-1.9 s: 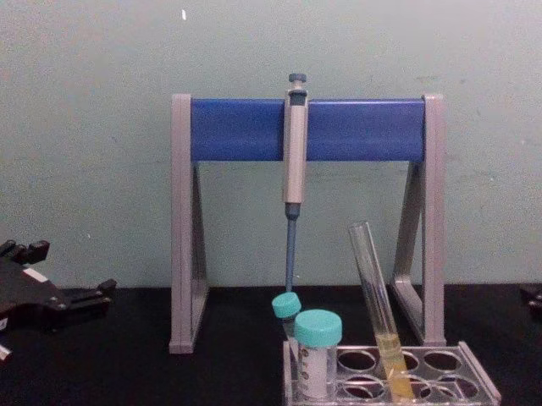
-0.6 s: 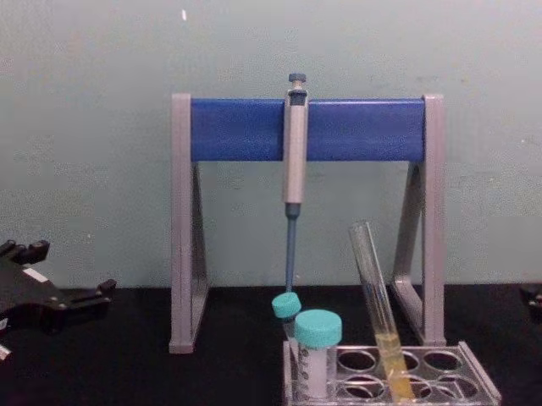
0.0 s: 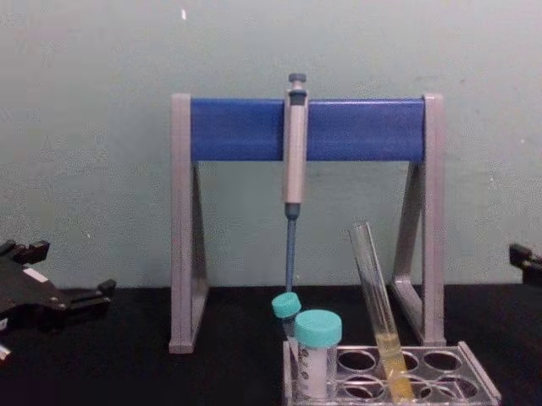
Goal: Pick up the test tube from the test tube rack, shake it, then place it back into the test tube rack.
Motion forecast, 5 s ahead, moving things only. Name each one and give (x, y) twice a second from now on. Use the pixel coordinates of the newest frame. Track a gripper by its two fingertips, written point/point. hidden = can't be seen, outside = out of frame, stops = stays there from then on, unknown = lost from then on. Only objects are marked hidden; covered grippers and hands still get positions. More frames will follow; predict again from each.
glass test tube with yellow liquid: (384, 321) (384, 321) (384, 321) (384, 321) (384, 321) (384, 321) (384, 321) (384, 321) (384, 321) (393, 282) (422, 188)
robot's right gripper: (517, 253)/outside (453, 252)/(508, 210) (374, 282)/(424, 236) (348, 285)/(397, 244) (339, 295)/(387, 255) (342, 291)/(391, 253) (344, 288)/(386, 255) (356, 279)/(376, 264) (362, 276)/(373, 267) (372, 250)/(383, 242) (418, 127)/(430, 122)

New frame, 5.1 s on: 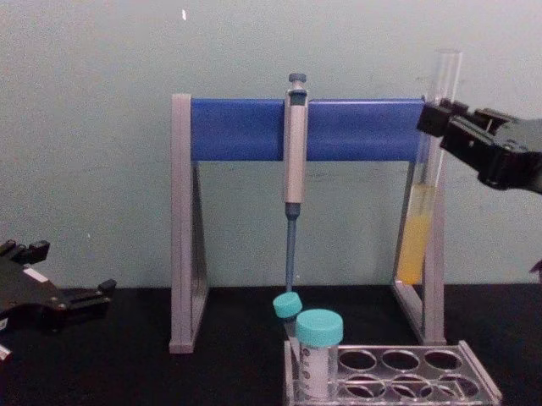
glass test tube with yellow liquid: (429, 167) (434, 161) (432, 170) (471, 204) (492, 171) (443, 166) (464, 188) (486, 192) (473, 177) (439, 186) (480, 212)
robot's right gripper: (427, 115)/(439, 111) (434, 109)/(446, 105) (422, 109)/(433, 104) (470, 167)/(478, 158) (491, 113)/(504, 107) (438, 100)/(450, 96) (449, 129)/(457, 124) (513, 143)/(523, 136) (458, 125)/(471, 119) (415, 114)/(426, 109) (476, 152)/(481, 146)

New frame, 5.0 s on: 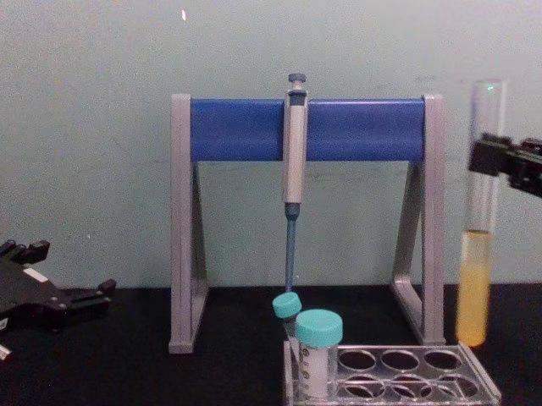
glass test tube with yellow liquid: (480, 212) (493, 199) (439, 175) (445, 186) (451, 196) (448, 210) (432, 229) (416, 249) (410, 266) (405, 281) (399, 297)
robot's right gripper: (476, 152)/(481, 146) (485, 149)/(495, 142) (433, 125)/(443, 119) (419, 121)/(426, 116) (464, 147)/(470, 142) (440, 147)/(448, 141) (421, 164)/(429, 157) (409, 195)/(418, 189) (404, 213)/(413, 207) (396, 229)/(404, 222) (389, 246)/(397, 239)

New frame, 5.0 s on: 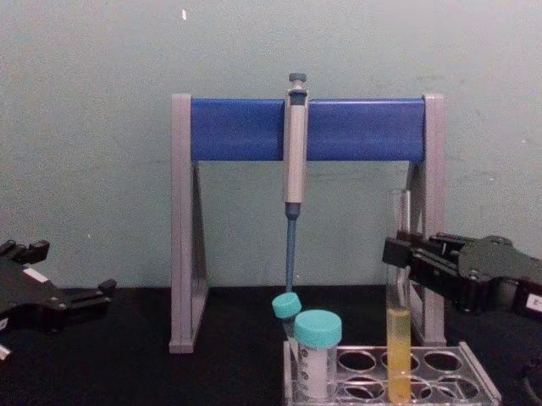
glass test tube with yellow liquid: (399, 297) (396, 304) (395, 311) (395, 317) (395, 320) (395, 321) (395, 322) (393, 322) (386, 321) stops
robot's right gripper: (389, 246)/(397, 239) (384, 254)/(393, 246) (383, 262)/(391, 255) (384, 270)/(392, 262) (383, 275)/(392, 267) (382, 277)/(391, 268) (382, 277)/(391, 269) (378, 279)/(391, 266) (366, 288)/(399, 257) (364, 292)/(404, 254) (430, 181)/(485, 161)

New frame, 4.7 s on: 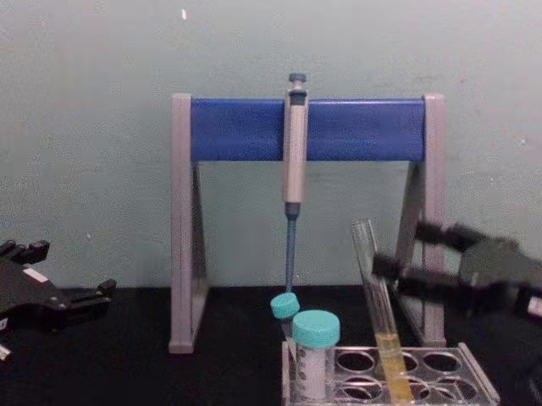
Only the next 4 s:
robot's right gripper: (373, 268)/(416, 233) (465, 180)/(529, 163) (491, 290)/outside (491, 299)/outside stops

